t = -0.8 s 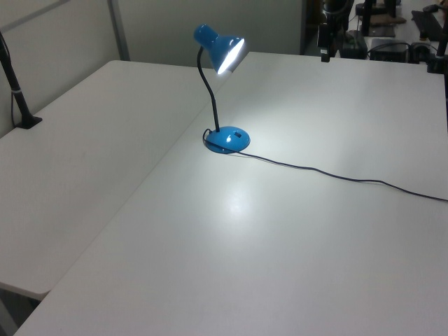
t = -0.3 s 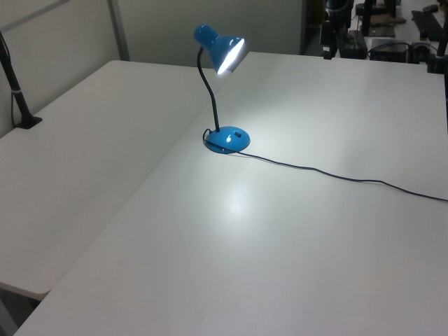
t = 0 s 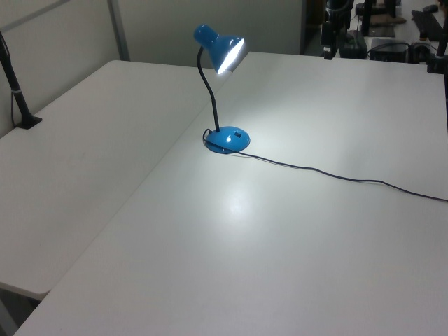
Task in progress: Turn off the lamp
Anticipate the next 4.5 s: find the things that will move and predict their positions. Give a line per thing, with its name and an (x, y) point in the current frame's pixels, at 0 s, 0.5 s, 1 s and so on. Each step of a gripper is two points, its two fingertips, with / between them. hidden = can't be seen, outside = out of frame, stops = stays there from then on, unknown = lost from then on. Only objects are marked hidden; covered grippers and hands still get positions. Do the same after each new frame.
gripper: (341, 48)/(330, 59) (305, 69)/(303, 71) (269, 98)/(268, 98) (249, 118)/(249, 118) (242, 129)/(242, 129) (241, 132)/(241, 132) (241, 136)/(241, 136) (246, 140)/(246, 140) (298, 101)/(292, 109) unknown

